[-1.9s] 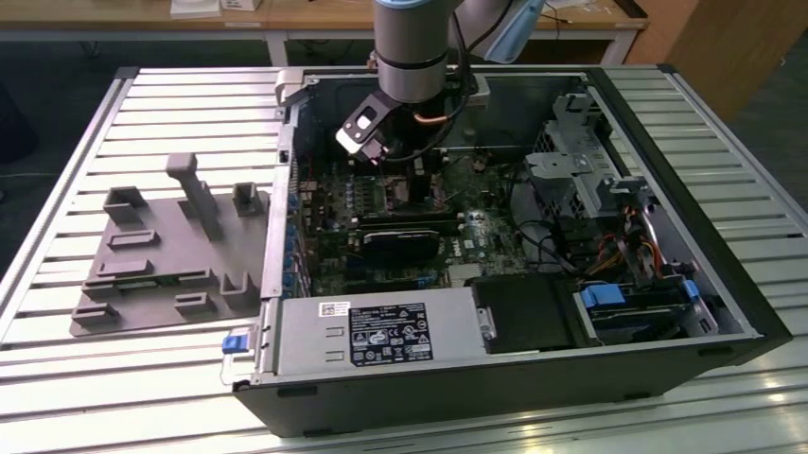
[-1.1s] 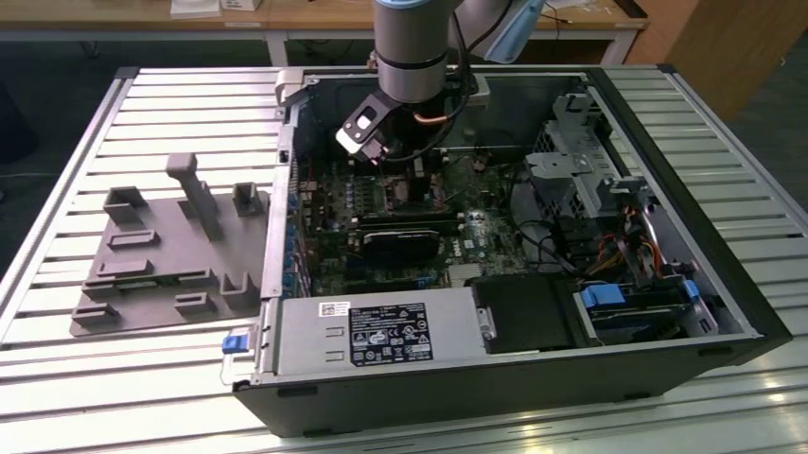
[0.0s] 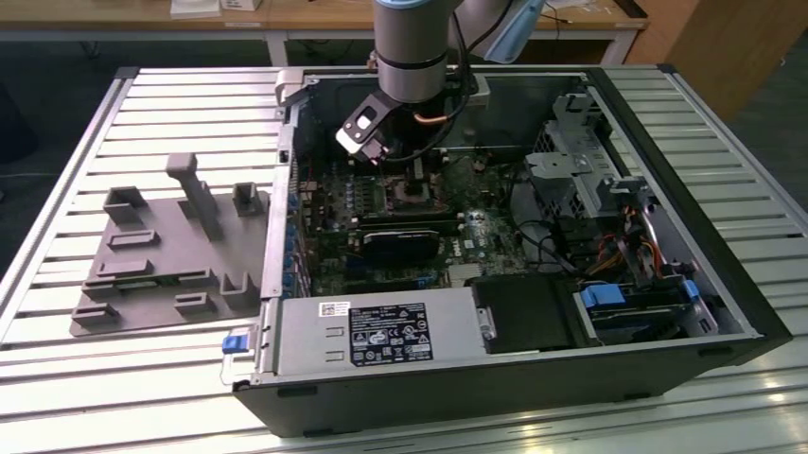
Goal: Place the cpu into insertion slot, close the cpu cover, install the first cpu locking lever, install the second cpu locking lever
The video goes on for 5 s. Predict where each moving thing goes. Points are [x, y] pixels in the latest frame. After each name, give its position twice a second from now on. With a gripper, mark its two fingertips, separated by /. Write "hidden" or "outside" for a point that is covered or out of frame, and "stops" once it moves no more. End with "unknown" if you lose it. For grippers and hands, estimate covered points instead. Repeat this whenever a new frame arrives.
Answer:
gripper: [415, 196]/[414, 194] [415, 195]/[414, 195] [415, 193]/[415, 193] [415, 187]/[415, 187] [416, 182]/[416, 182] [416, 179]/[416, 179] [417, 176]/[417, 176] stops

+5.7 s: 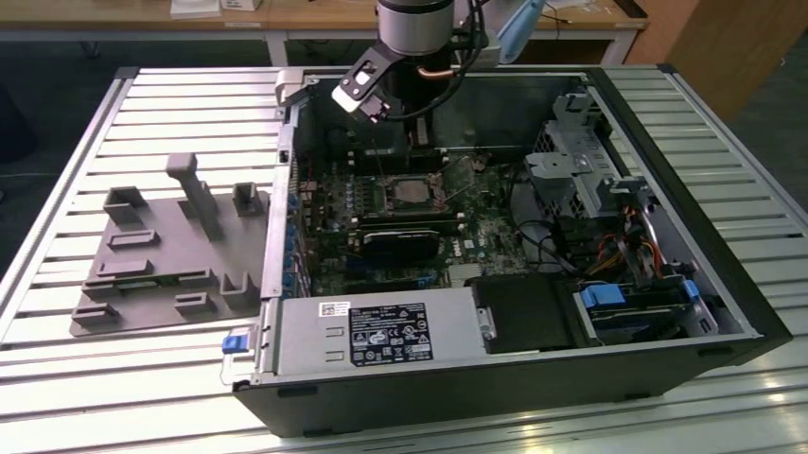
gripper: [417, 169]/[417, 169] [418, 169]/[418, 169] [424, 169]/[424, 169] [434, 169]/[434, 168] [445, 168]/[445, 168] [458, 167]/[458, 167] [471, 167]/[471, 167] [479, 166]/[479, 166] stops

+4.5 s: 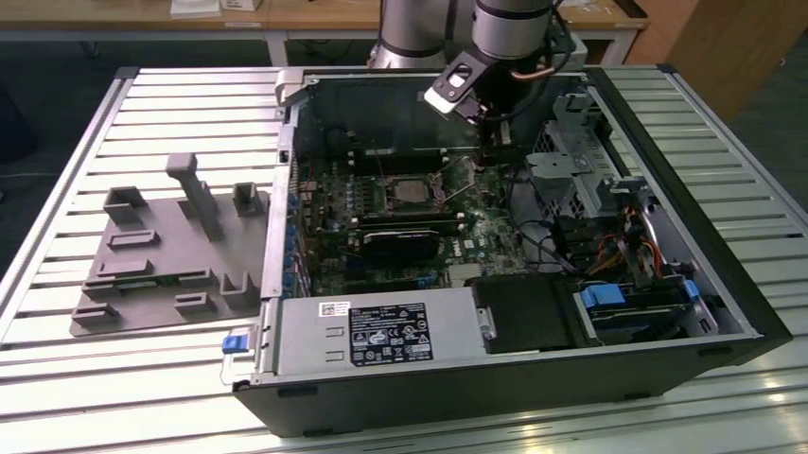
gripper: [483, 168]/[483, 168] [483, 171]/[483, 171] [483, 173]/[483, 172] [483, 175]/[483, 175] [483, 175]/[483, 175] [483, 175]/[483, 175] [481, 176]/[481, 176] [477, 176]/[477, 176] [468, 177]/[468, 177] [460, 177]/[460, 177] [457, 177]/[457, 177]

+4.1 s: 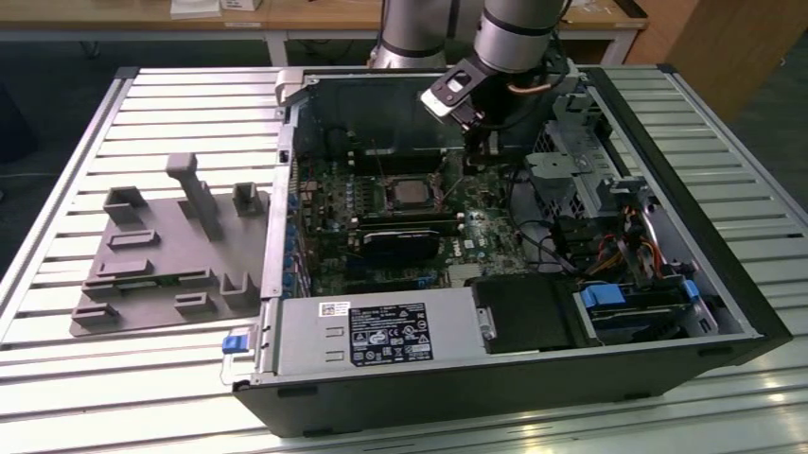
metal cpu socket cover: [451, 175] [448, 175] [445, 174] [442, 173] [438, 174] [430, 180] [421, 186] [413, 192] stops
gripper: [466, 177]/[466, 177] [459, 177]/[459, 177] [457, 177]/[457, 177] [454, 178]/[454, 177] [451, 178]/[451, 178] stops

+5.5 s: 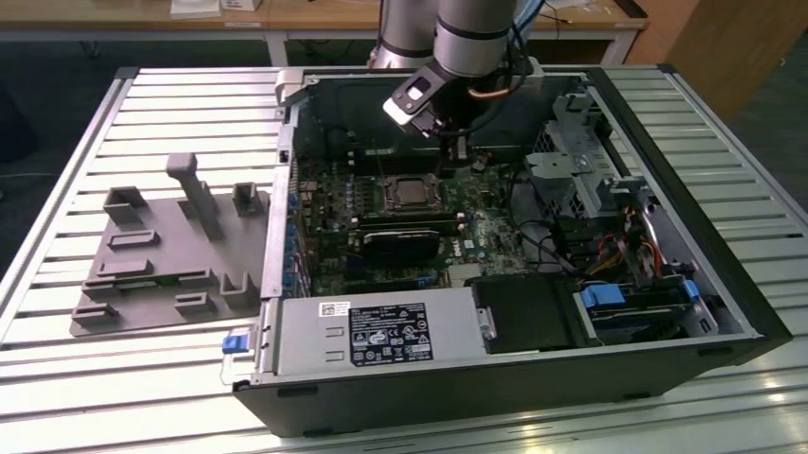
gripper: [444, 181]/[444, 180] [439, 181]/[439, 181] [433, 182]/[433, 182] [429, 182]/[429, 182] [425, 182]/[425, 182] [420, 183]/[420, 183] stops

